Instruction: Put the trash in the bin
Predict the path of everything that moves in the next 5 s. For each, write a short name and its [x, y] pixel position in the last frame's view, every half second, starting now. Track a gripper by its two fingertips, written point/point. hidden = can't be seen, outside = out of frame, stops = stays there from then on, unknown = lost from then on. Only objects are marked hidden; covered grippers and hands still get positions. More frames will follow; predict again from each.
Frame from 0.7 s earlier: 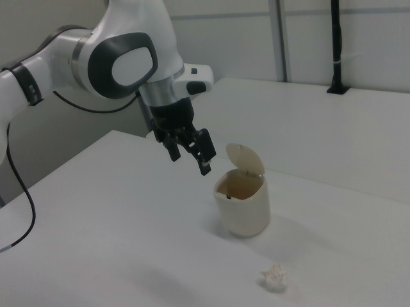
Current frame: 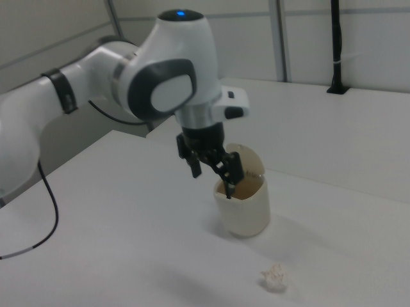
crumpled white paper ball: [275, 278] [275, 278] [275, 278] [275, 278] [257, 237] [239, 195] hidden hidden hidden hidden hidden
gripper: [229, 192]/[199, 177] [272, 244]/[241, 231] [293, 274]/[262, 262] [291, 282]/[269, 274] [282, 245]/[265, 240] [249, 191]/[233, 186] [249, 178]/[233, 174] [252, 177]/[226, 169] [237, 190]/[209, 182] [204, 185]/[175, 175] [192, 186]/[163, 175]

